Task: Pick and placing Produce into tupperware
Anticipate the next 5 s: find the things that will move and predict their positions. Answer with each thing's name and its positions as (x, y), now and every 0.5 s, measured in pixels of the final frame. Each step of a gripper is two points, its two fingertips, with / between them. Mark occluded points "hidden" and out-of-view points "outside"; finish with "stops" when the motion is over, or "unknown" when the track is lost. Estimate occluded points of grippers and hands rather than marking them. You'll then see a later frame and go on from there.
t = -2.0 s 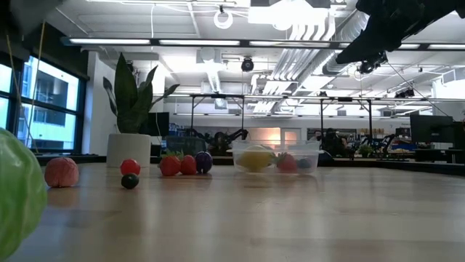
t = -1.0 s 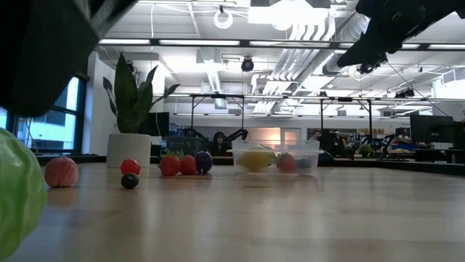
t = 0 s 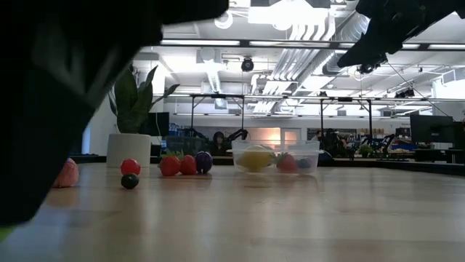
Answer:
green cabbage: (6, 194) (0, 191) (50, 138) (99, 85) (204, 63) (266, 73) (267, 96) (262, 130) (257, 142) (256, 144) (258, 146)
robot's left gripper: outside (42, 184)/outside (31, 185)/outside (113, 118)/outside (261, 67)/(181, 82) (285, 65)/(257, 73) (276, 92)/(264, 95) (265, 133)/(253, 134) (258, 138)/(246, 139) (257, 141)/(246, 143) (258, 140)/(245, 144)

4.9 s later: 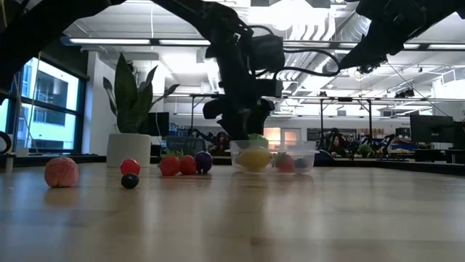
green cabbage: (256, 145) (265, 152) (271, 156) stops
robot's left gripper: (258, 141)/(246, 144) (253, 133)/(239, 135) (234, 86)/(223, 75) (232, 69)/(218, 63) (208, 92)/(194, 91) (199, 120)/(182, 124) (203, 135)/(186, 140) (212, 135)/(191, 142) (212, 136)/(185, 145) (210, 147)/(182, 155) (200, 156)/(172, 161)

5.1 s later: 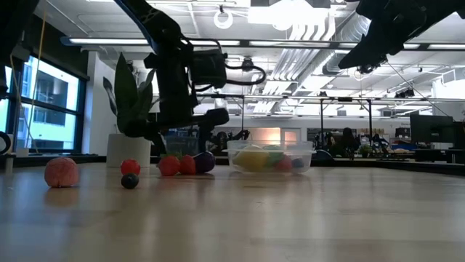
purple eggplant: (203, 162) (209, 163) (209, 163) (209, 163) (210, 163) (210, 162) (210, 162) (209, 162) (215, 141) (234, 118) (251, 117)
robot's left gripper: (198, 157)/(168, 162) (208, 147)/(182, 152) (206, 147)/(183, 150) (217, 149)/(197, 152) (219, 154)/(201, 156) (221, 157)/(204, 160) (219, 160)/(206, 162) (217, 161)/(205, 163) (216, 148)/(205, 150) (251, 103)/(244, 108) (265, 121)/(257, 125)

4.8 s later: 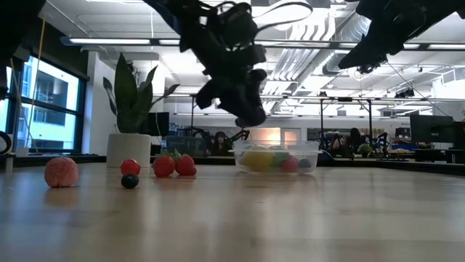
red strawberry: (163, 165) (163, 165) (163, 165) (163, 165) (163, 165) (163, 165) (163, 165) (163, 165) (157, 166) stops
robot's left gripper: (263, 111)/(256, 116) (265, 131)/(257, 135) (264, 132)/(256, 136) (262, 124)/(250, 130) (201, 96)/(186, 94) (198, 129)/(185, 129) (199, 144)/(189, 145) (196, 148)/(180, 149) (191, 158)/(177, 159) stops

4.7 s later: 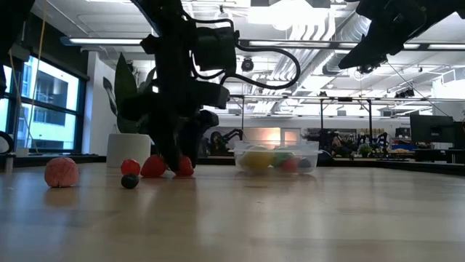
red strawberry: (182, 165) (182, 165) (182, 165) (197, 154) (223, 136) (248, 118) (253, 130) (256, 137) hidden hidden hidden
robot's left gripper: (189, 159)/(174, 160) (189, 158)/(174, 160) (191, 158)/(178, 160) (190, 158)/(179, 159) (219, 123)/(210, 125) (254, 109)/(247, 113) (260, 128)/(253, 132) (262, 130)/(254, 134) (248, 108)/(237, 112) (182, 114)/(168, 111) (162, 133)/(138, 131)

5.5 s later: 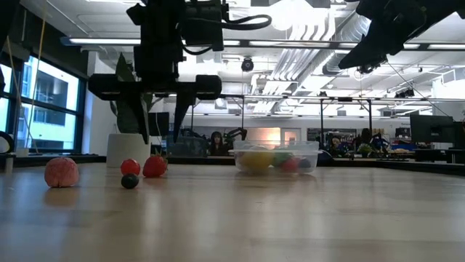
red strawberry: (155, 166) (155, 166) (145, 165) (145, 165) (144, 165) (142, 165) (166, 150) (247, 89) (254, 121) (253, 139) hidden
robot's left gripper: (171, 133)/(146, 133) (168, 149)/(135, 149) (160, 161)/(129, 162) (161, 161)/(130, 162) (158, 162)/(127, 161) (150, 162)/(128, 161) (173, 147)/(152, 149) (254, 83)/(240, 90) (267, 116)/(256, 123) (256, 129)/(244, 135) (261, 129)/(244, 138)

